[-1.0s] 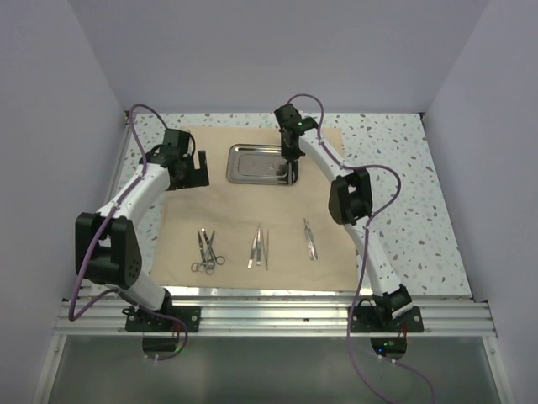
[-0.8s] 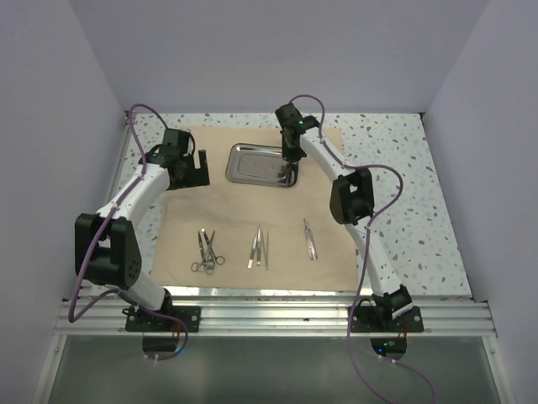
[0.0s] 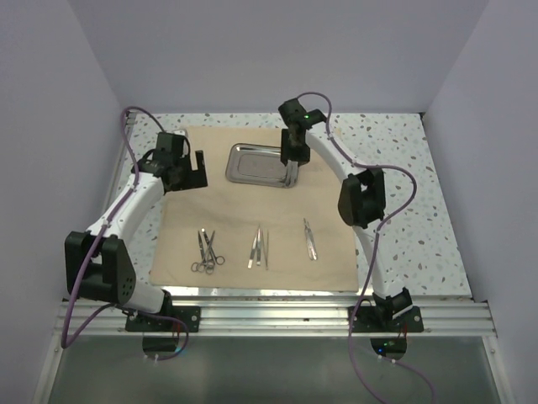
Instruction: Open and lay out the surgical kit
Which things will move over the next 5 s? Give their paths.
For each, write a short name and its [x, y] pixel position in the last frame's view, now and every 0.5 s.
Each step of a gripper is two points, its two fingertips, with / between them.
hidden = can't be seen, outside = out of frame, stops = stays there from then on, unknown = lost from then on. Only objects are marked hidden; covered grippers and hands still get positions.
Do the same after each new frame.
steel tweezers: [289, 173] [289, 173] [289, 173] [289, 173] [288, 175] [288, 175] [287, 175] [300, 178] [309, 203] [315, 235] [315, 237]
robot's left gripper: [176, 187]/[204, 183] [174, 195]/[202, 191] [173, 197]/[201, 193] [173, 197]/[201, 194] [173, 199]/[201, 195] [174, 199]/[201, 196] [174, 200]/[202, 196] [177, 199]/[204, 195] [179, 198]/[206, 194] [172, 183]/[201, 178] [161, 190]/[192, 183]
robot's right gripper: [286, 164]/[298, 165] [277, 179]/[286, 178] [275, 180]/[294, 179] [276, 183]/[293, 183] [281, 181]/[290, 181] [287, 181]/[287, 181] [288, 177]/[289, 177] [300, 176]/[301, 176] [315, 228]/[315, 228] [306, 243]/[325, 243] [314, 233]/[343, 234]

